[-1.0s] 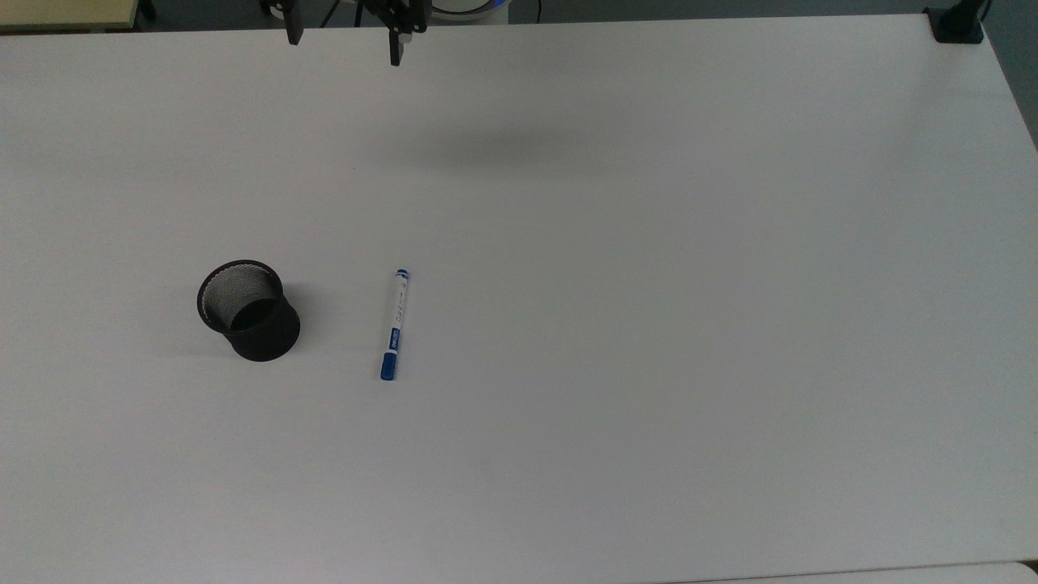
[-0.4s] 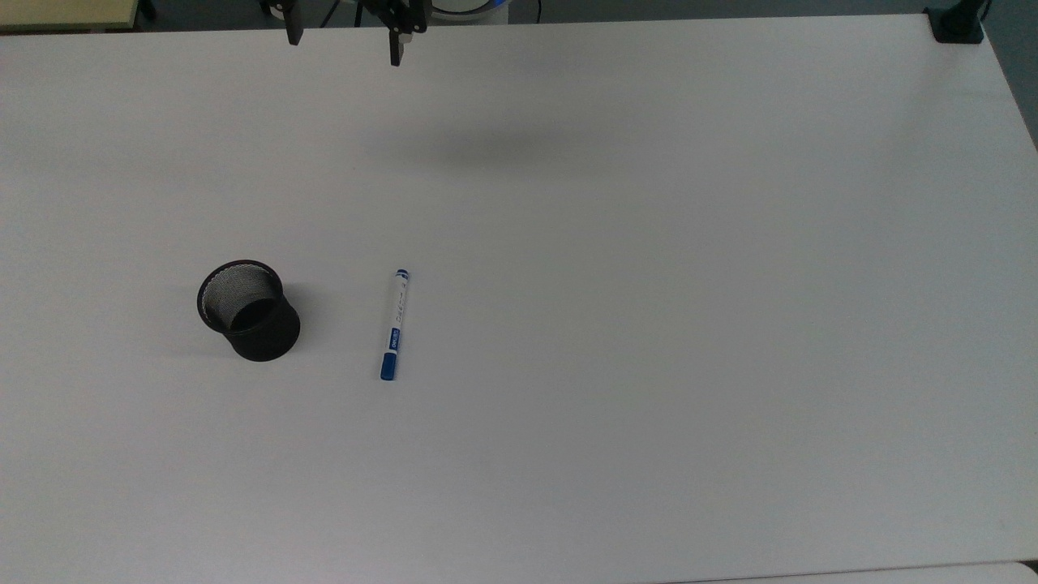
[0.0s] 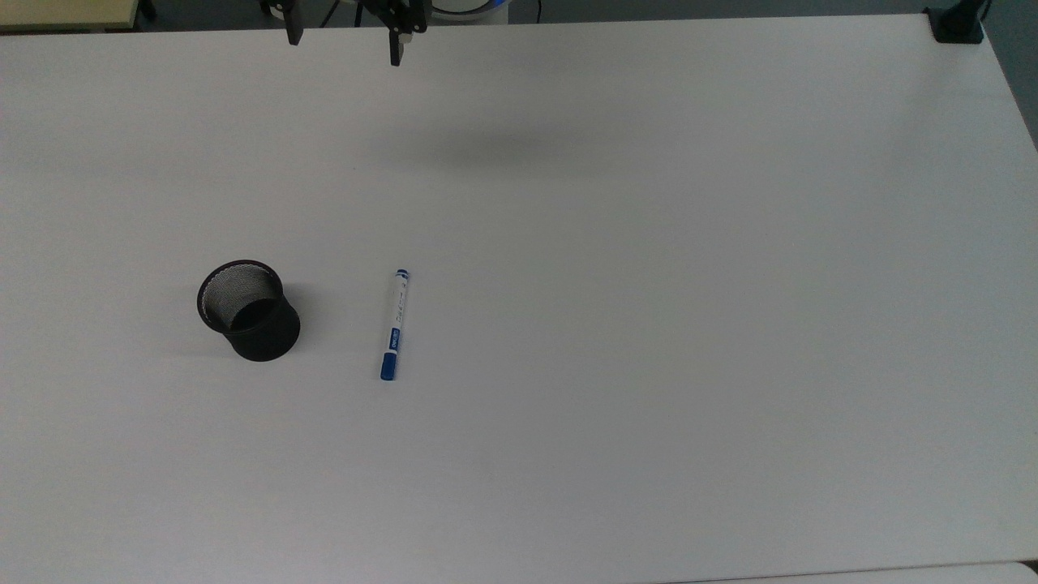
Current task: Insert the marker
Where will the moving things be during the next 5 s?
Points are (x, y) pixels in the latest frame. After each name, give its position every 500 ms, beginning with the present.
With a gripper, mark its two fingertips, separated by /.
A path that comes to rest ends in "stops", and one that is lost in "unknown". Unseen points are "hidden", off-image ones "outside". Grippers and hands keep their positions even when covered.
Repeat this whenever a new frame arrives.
blue and white marker: (394, 324) (394, 324) (394, 324) (394, 324) (394, 324) (394, 324) (394, 324) (394, 324) (328, 284) (233, 251) (221, 259)
gripper: (300, 39)/(392, 59) (299, 52)/(390, 69) (295, 160)/(382, 170) (303, 268)/(384, 280) (330, 332)/(403, 348) (350, 352)/(418, 369) (363, 366)/(414, 381) (378, 380)/(391, 385) (312, 340)/(326, 347) (164, 283)/(178, 290) (180, 287)/(196, 291)

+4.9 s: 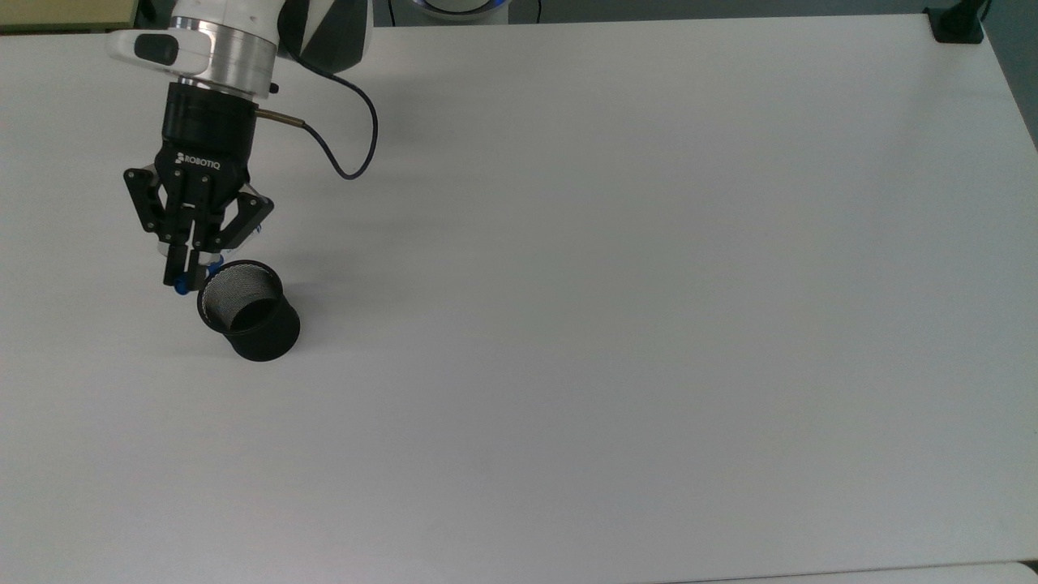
blue and white marker: (221, 256) (225, 271) (217, 299) (217, 317) (228, 324) (234, 315) stops
gripper: (173, 285)/(189, 289) (182, 297)/(198, 301) (163, 325)/(178, 329) (169, 345)/(184, 348) (189, 353)/(205, 356) (195, 352)/(212, 355) (123, 311)/(197, 326) (125, 253)/(213, 283) (235, 175)/(310, 217) (325, 71)/(394, 110) (339, 83)/(428, 98)

